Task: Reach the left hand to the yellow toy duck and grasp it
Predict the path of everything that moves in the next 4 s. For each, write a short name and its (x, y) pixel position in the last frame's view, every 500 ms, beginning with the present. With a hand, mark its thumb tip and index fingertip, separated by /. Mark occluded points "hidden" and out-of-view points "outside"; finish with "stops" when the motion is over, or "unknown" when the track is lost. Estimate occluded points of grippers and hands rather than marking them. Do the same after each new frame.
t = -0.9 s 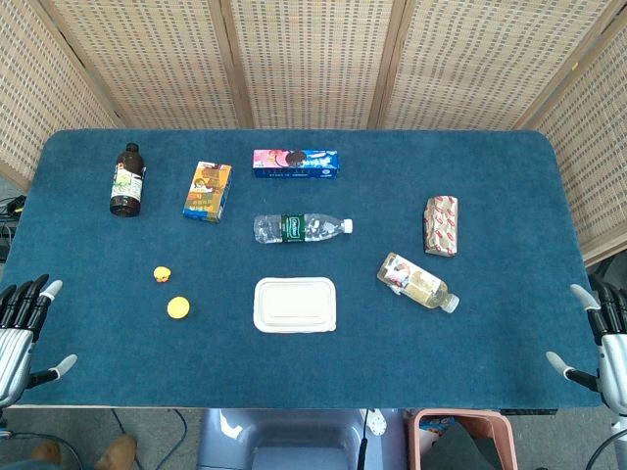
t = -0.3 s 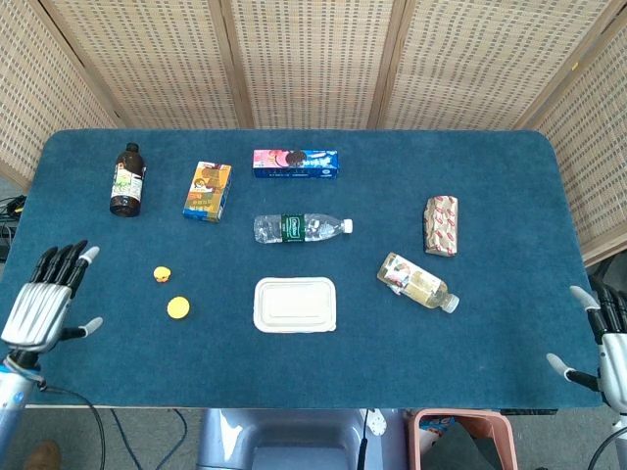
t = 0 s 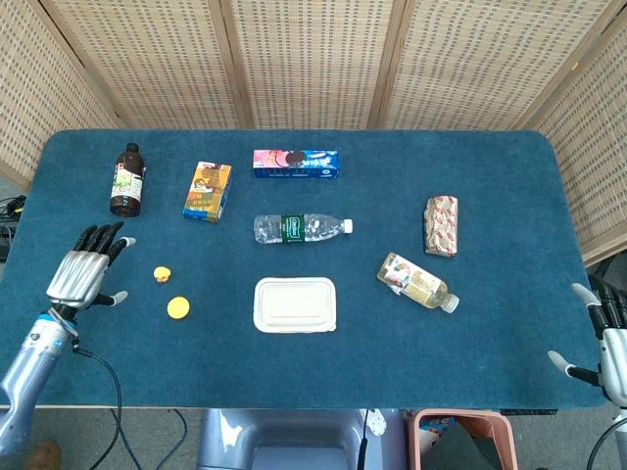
yellow toy duck: (162, 274) (162, 274) (162, 274) (163, 274) (167, 275) (171, 289) (176, 307) stops
left robot hand: (126, 294)/(134, 241) (149, 286)/(155, 250) (155, 282)/(159, 259) (160, 281)/(162, 263) (165, 282)/(167, 265) (167, 296)/(171, 279) (173, 315)/(178, 299) (176, 313)/(181, 297) (173, 320)/(188, 258)

